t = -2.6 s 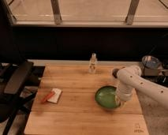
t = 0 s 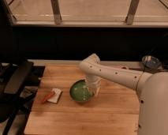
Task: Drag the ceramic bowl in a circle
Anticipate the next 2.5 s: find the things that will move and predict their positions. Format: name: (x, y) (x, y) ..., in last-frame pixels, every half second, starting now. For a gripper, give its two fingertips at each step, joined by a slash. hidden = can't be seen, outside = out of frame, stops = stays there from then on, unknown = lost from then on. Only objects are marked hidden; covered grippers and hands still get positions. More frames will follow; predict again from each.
green ceramic bowl: (82, 91) (88, 90) (94, 88) (99, 88) (100, 95) (95, 95)
robot's right gripper: (96, 97)/(92, 96) (96, 94)/(92, 93) (102, 91)/(98, 89) (114, 99)/(110, 96) (115, 108)/(110, 105) (108, 102)/(103, 99)

